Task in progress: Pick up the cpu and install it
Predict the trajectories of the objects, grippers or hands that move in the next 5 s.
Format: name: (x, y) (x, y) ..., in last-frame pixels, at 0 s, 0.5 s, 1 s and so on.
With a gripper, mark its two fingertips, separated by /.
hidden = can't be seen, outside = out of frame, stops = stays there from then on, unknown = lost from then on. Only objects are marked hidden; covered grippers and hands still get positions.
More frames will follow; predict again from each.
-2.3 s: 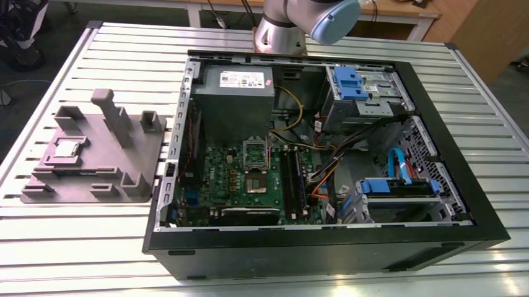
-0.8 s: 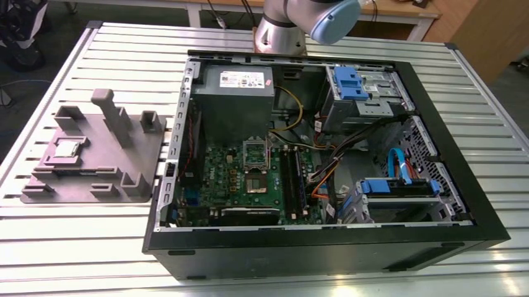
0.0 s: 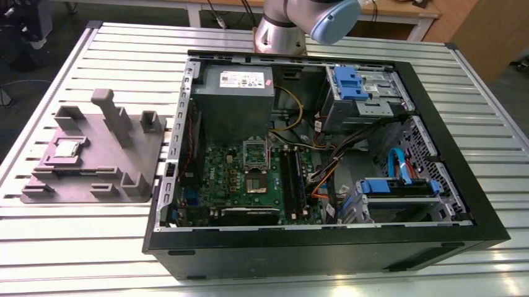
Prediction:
gripper: (45, 70)/(22, 69) (50, 70)/(15, 67) (51, 69)/(12, 67) (51, 69)/(12, 67) (49, 70)/(9, 68) (43, 72)/(3, 70) (45, 77)/(5, 76) (46, 81)/(7, 80) (42, 83)/(3, 82) (41, 85)/(2, 84) (43, 88)/(4, 88)

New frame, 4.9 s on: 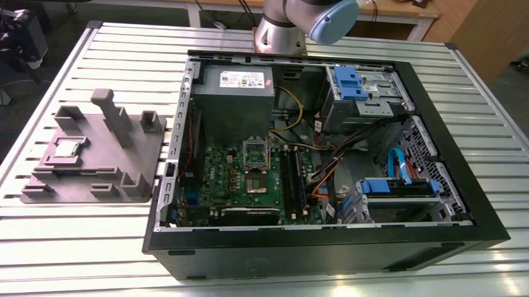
gripper: (43, 88)/(4, 88) (44, 89)/(5, 89) (44, 90)/(6, 90) (45, 90)/(6, 90) (45, 91)/(7, 91) (46, 92)/(7, 91) (46, 92)/(7, 92) (46, 93)/(7, 93) (47, 96)/(9, 96) stops

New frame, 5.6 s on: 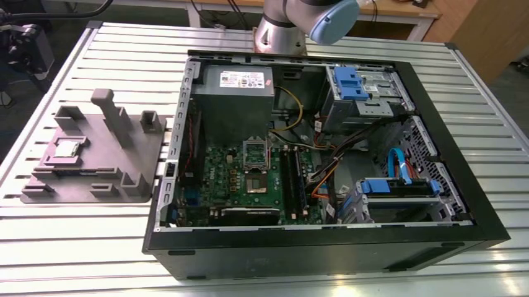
gripper: (49, 98)/(11, 98) (49, 98)/(11, 98) (49, 98)/(12, 98) (50, 99)/(12, 99) (50, 101)/(13, 101) (53, 105)/(16, 105) (55, 107)/(17, 108) stops

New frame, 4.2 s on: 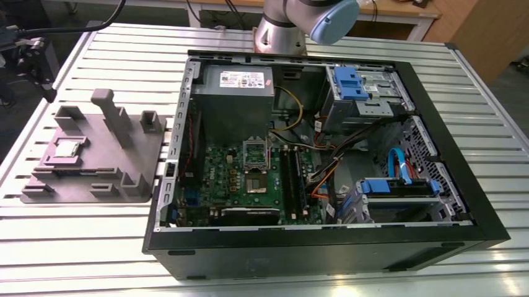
gripper: (55, 107)/(18, 108) (56, 108)/(19, 109) (57, 110)/(21, 112) (58, 111)/(21, 112) (58, 112)/(22, 113) (59, 112)/(22, 114) (58, 113)/(22, 115) (59, 114)/(22, 115) stops

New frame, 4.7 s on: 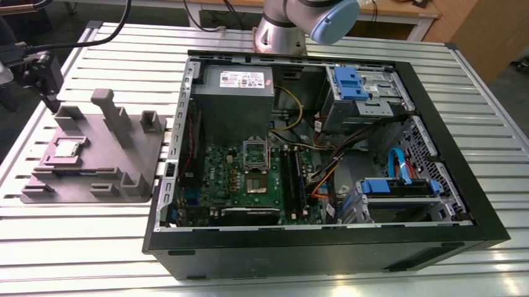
gripper: (59, 116)/(22, 117) (60, 120)/(24, 121) (63, 123)/(27, 124) (62, 123)/(27, 125) (62, 123)/(27, 125) (63, 124)/(27, 126) (64, 129)/(29, 130) (67, 133)/(32, 134) (69, 136)/(35, 138) (70, 137)/(36, 138) (72, 140)/(39, 141)

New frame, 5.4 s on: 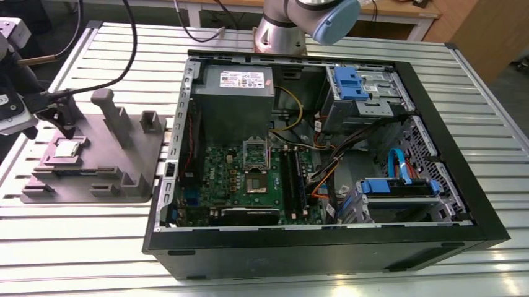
gripper: (74, 142)/(41, 143) (76, 144)/(43, 145) (76, 144)/(43, 145) (76, 144)/(44, 145) (77, 146)/(45, 147) (77, 149)/(45, 150) (79, 151)/(48, 151) (81, 154)/(50, 153) (83, 156)/(53, 155) stops

